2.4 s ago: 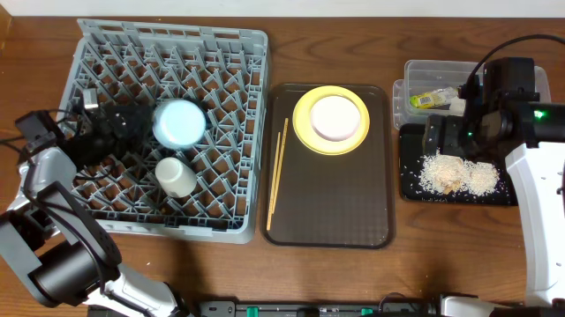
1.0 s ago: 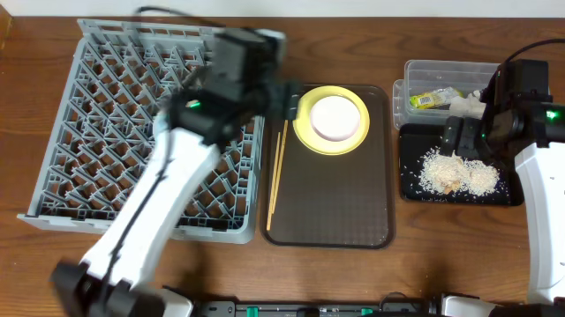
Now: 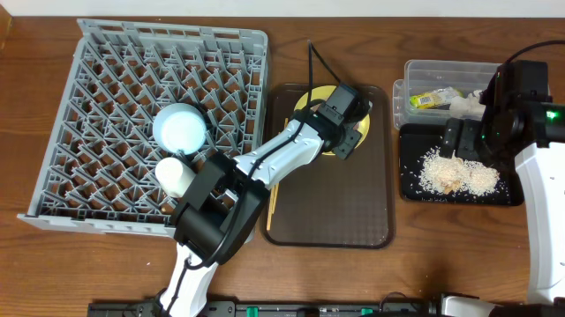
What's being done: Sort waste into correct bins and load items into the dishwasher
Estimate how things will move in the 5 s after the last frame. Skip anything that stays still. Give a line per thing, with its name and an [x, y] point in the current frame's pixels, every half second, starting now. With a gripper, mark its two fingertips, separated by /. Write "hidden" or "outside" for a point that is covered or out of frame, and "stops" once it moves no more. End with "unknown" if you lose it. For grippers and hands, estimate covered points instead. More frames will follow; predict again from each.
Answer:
pale pink bowl: [335, 118] [332, 115] [306, 97] [252, 67] [225, 63] [224, 78] [214, 81] [208, 83] [214, 82] [217, 82] [220, 82]
left gripper: [327, 119]/[346, 132] [329, 119]/[342, 129] [308, 100]/[316, 108] [256, 63]/[258, 72] [226, 56]/[226, 62] [222, 65]/[222, 71] [202, 67]/[202, 73] [187, 71]/[187, 77] [196, 70]/[195, 78] [204, 67]/[204, 74] [211, 64]/[211, 71]

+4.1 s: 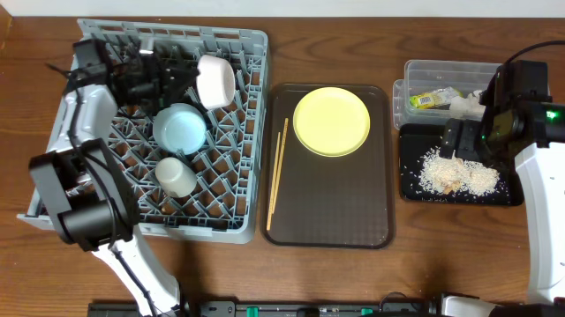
pale pink bowl: [215, 82] [218, 82] [220, 83] [222, 85] [221, 99] [219, 113] stops
white cup: [176, 177] [176, 177] [177, 177] [177, 178] [176, 183] [174, 188] [174, 188] [174, 188] hidden hidden hidden
left gripper: [199, 70]/[198, 77] [206, 66]/[205, 74] [212, 63]/[212, 70] [216, 63]/[216, 71] [207, 72]/[205, 89] [198, 81]/[194, 107] [203, 75]/[203, 101] [240, 88]/[247, 109] [256, 107]/[270, 117] [262, 112]/[277, 118] [259, 107]/[274, 113]

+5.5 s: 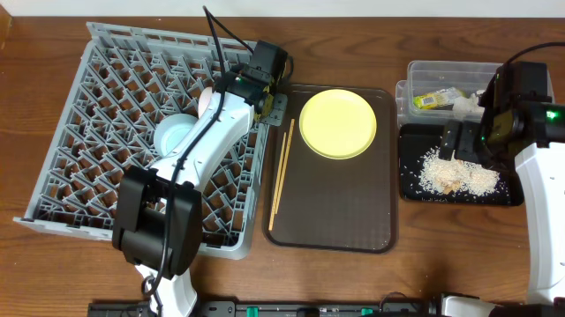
pale pink bowl: [219, 114] [219, 114] [219, 114] [219, 114] [219, 114] [219, 114] [212, 112] [204, 111] stops
grey dish rack: [157, 139] [157, 139] [157, 139] [157, 139] [157, 139] [157, 139] [151, 140] [144, 140] stops
light blue bowl: [180, 139] [180, 139] [180, 139] [180, 139] [180, 139] [180, 139] [173, 139] [167, 139] stops
left gripper: [257, 108]/[272, 114] [259, 112]/[274, 118] [262, 116]/[277, 122] [262, 110]/[277, 116] [262, 108]/[276, 114] [260, 106]/[275, 111] [256, 107]/[271, 113] [252, 109]/[267, 115] [262, 128]/[279, 133] [278, 154]/[296, 158] [279, 159]/[293, 161]

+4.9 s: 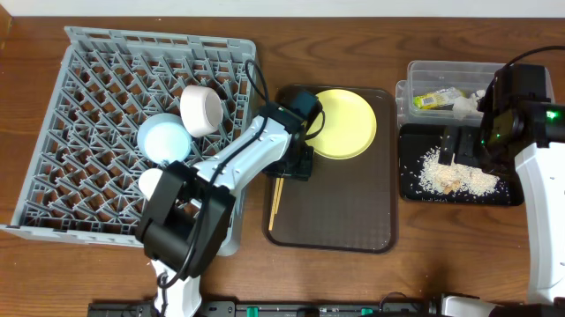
wooden chopstick: [284, 166] [281, 166] [280, 166] [279, 166] [281, 166] [287, 168] [292, 169] [282, 156] [243, 140] hidden hidden
left gripper: [279, 158]/[294, 161] [280, 161]/[290, 163] [279, 159]/[288, 161] [278, 158]/[286, 160] [279, 158]/[287, 159] [285, 160]/[291, 162] [290, 163]/[296, 164] [281, 151]/[286, 151] [240, 139]/[245, 140] [253, 144]/[262, 146] [265, 150]/[279, 152]

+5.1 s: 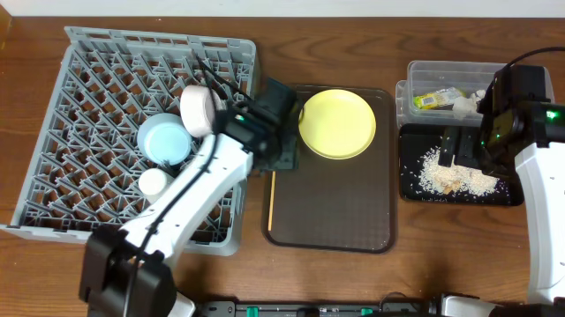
wooden chopstick: [274, 181] [274, 181] [274, 181] [274, 181] [274, 181] [278, 181] [289, 182] [275, 157] [241, 146] [230, 149] [228, 150]
left gripper: [267, 151]/[282, 153] [269, 159]/[285, 162] [271, 168]/[287, 171] [272, 172]/[291, 175] [272, 173]/[291, 176] [276, 176]/[286, 178] [286, 176]/[291, 177] [272, 152]/[277, 153] [239, 137]/[246, 139] [229, 131]/[240, 133] [276, 139]/[288, 145]

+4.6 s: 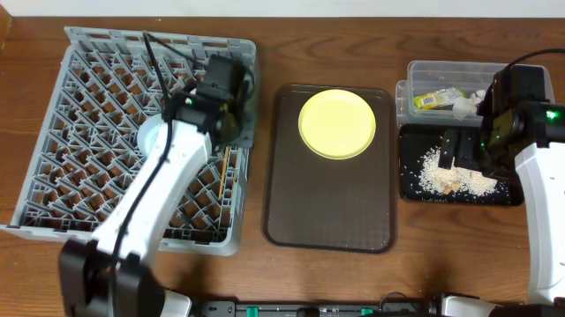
yellow plate: [337, 124] [337, 124] [335, 125] [326, 133] [315, 141] [297, 113] [276, 116] [254, 118] [237, 120] stops
left gripper: [227, 129]/[239, 132] [288, 141]/[301, 148] [335, 152]/[347, 161] [332, 161]/[339, 167] [333, 165]/[340, 171] [308, 136]/[315, 142] [286, 123]/[290, 129] [263, 110]/[265, 117] [240, 104]/[239, 113] [210, 129]/[210, 147] [186, 162]/[188, 192]
right gripper: [445, 130]/[441, 166] [445, 130]/[441, 166] [445, 130]/[441, 166] [445, 130]/[441, 166] [445, 130]/[441, 166] [445, 130]/[441, 165] [445, 130]/[441, 165] [446, 130]/[441, 165] [441, 128]/[436, 164] [418, 123]/[416, 158] [401, 130]/[401, 164]

